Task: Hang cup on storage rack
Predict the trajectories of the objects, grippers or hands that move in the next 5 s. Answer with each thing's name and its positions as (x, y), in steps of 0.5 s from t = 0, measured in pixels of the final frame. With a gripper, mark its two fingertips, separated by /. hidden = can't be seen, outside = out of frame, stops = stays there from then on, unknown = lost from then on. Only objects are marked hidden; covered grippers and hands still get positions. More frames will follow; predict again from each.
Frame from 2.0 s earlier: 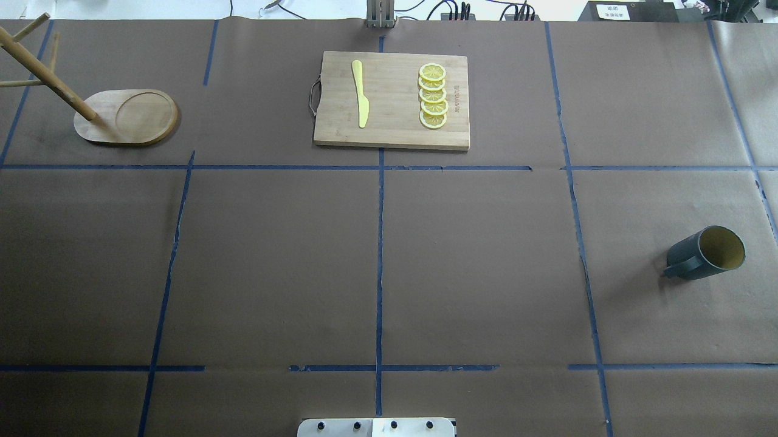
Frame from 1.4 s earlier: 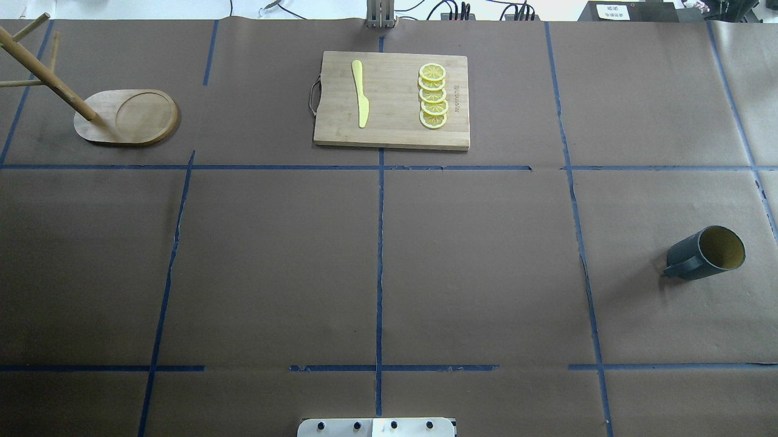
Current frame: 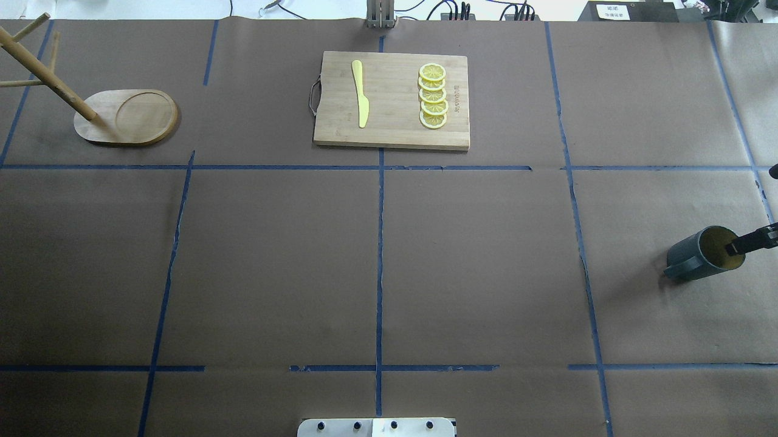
dark teal cup: (704, 254) (701, 253) (698, 253) (694, 253) (666, 236) (530, 205) (416, 218) (403, 228) (390, 238) (381, 245) (381, 245)
robot's right gripper: (718, 259)/(756, 248) (710, 259)/(747, 246) (693, 262)/(726, 249) (696, 257)/(703, 254) (672, 239)/(674, 238) (545, 206)/(547, 206) (430, 222)/(432, 222) (404, 246)/(406, 246) (382, 249)/(400, 247) (387, 222)/(439, 217) (510, 150)/(558, 141)

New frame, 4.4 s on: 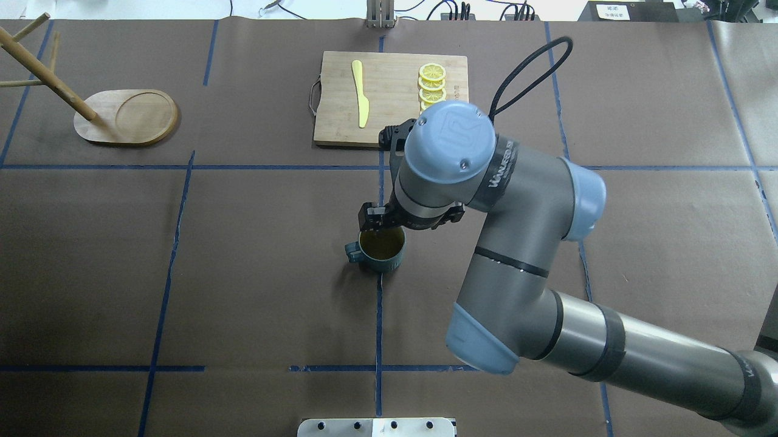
dark teal cup: (381, 245) (381, 245) (381, 245) (381, 245) (381, 245) (381, 245) (381, 245) (381, 245) (381, 245) (389, 248) (384, 220)
robot's left gripper: outside outside outside outside outside (110, 142)/(137, 172) (259, 192)/(282, 228) (328, 219)/(350, 256) (344, 235)/(366, 270) (361, 255)/(375, 277) (373, 262)/(379, 271)
robot's right gripper: (378, 236)/(423, 231) (471, 162)/(521, 154) (624, 154)/(668, 141) (766, 198)/outside outside outside stops

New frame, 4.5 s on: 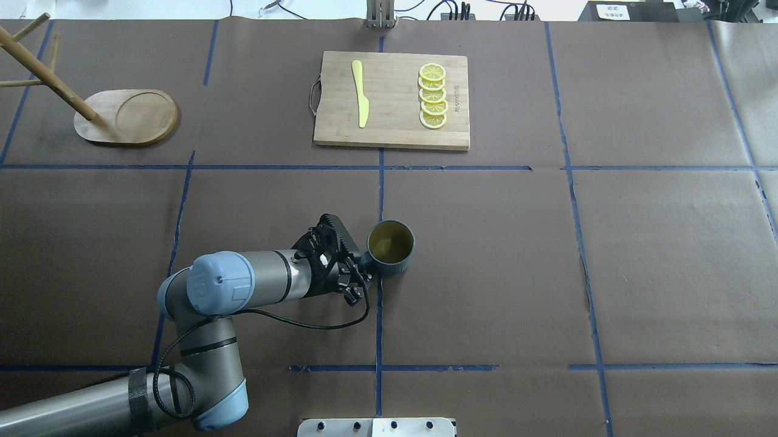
dark teal cup: (389, 248) (384, 219) (379, 190) (333, 110) (252, 38) (168, 11) (115, 3) (85, 8) (73, 19) (61, 29) (58, 33)
robot's left gripper: (362, 256)/(375, 277) (374, 262)/(379, 271) (375, 231)/(382, 236) (340, 145)/(346, 140) (267, 48)/(266, 36) outside outside (89, 11)/outside (79, 24)/(68, 13) (70, 36)/(59, 25) (68, 39)/(56, 27)

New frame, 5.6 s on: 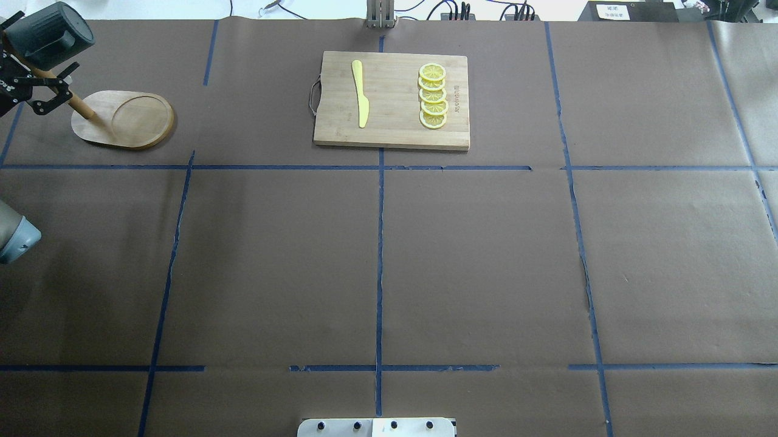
robot's left gripper: (76, 62)/(27, 16) (53, 73)/outside (11, 101)/outside (26, 137)/(6, 110) (2, 133)/(23, 136) outside outside outside outside outside outside

